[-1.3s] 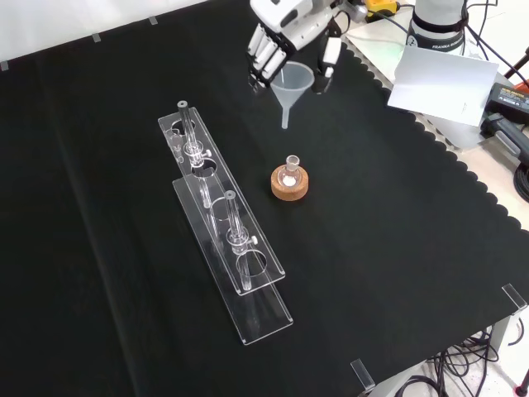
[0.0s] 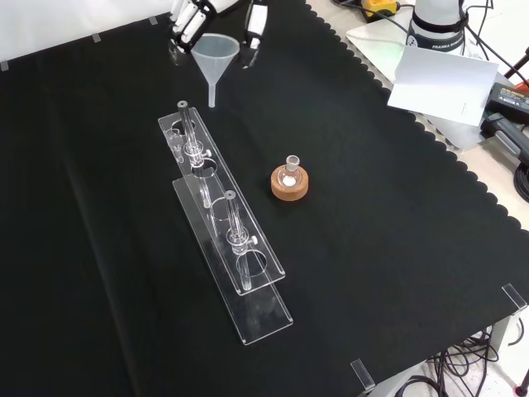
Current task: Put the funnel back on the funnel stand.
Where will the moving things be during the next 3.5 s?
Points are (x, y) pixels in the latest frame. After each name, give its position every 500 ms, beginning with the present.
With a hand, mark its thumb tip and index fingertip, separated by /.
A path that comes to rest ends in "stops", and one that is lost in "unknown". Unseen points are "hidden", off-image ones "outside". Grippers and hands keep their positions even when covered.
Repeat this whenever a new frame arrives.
translucent plastic funnel: (215, 61) (194, 68) (175, 76) (173, 86) (176, 97) (180, 108) (179, 117) (179, 117)
white five-fingered robot hand: (246, 65)/(180, 61) (224, 72)/(161, 70) (206, 79)/(144, 79) (203, 88)/(141, 90) (205, 99)/(144, 102) (211, 107)/(148, 115) (217, 108)/(145, 115) (234, 95)/(159, 98)

